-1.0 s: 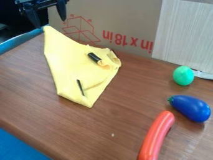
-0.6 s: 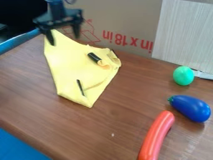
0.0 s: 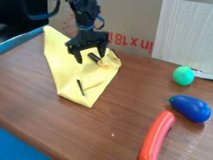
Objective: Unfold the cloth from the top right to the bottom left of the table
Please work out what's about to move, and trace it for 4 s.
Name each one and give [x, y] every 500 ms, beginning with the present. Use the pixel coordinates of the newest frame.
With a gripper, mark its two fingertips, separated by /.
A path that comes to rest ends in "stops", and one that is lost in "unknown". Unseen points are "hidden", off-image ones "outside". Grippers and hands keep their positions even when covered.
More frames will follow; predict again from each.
yellow cloth: [79, 68] [79, 68] [79, 68] [79, 68] [79, 68] [78, 69] [67, 69] [60, 71] [53, 74]
black robot gripper: [81, 63]/[103, 57] [82, 63]/[103, 57] [87, 64]/[103, 59] [90, 61]/[95, 59] [77, 55]/[82, 53] [35, 57]/[40, 54] [12, 66]/[18, 63] outside outside

